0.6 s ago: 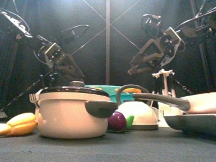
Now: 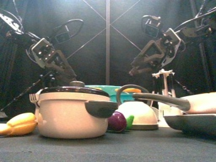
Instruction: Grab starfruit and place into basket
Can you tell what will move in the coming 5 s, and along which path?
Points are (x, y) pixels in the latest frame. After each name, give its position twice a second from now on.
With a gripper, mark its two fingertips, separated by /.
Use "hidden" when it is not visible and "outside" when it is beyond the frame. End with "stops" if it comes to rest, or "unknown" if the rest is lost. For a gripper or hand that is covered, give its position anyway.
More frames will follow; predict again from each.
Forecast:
green starfruit: hidden hidden hidden hidden hidden hidden (79, 83) (89, 68) (98, 73) (102, 86) hidden
left gripper: (77, 81)/(71, 85) (76, 94)/(65, 96) (74, 107)/(59, 107) (73, 115)/(59, 115) (72, 117)/(65, 118) (71, 105)/(64, 106) (77, 81)/(71, 84) (89, 64)/(82, 70) (101, 70)/(94, 76) (106, 82)/(98, 87) (107, 84)/(97, 90)
right gripper: (129, 72)/(131, 75) (130, 74)/(132, 77) (131, 75)/(133, 78) (131, 76)/(133, 79) stops

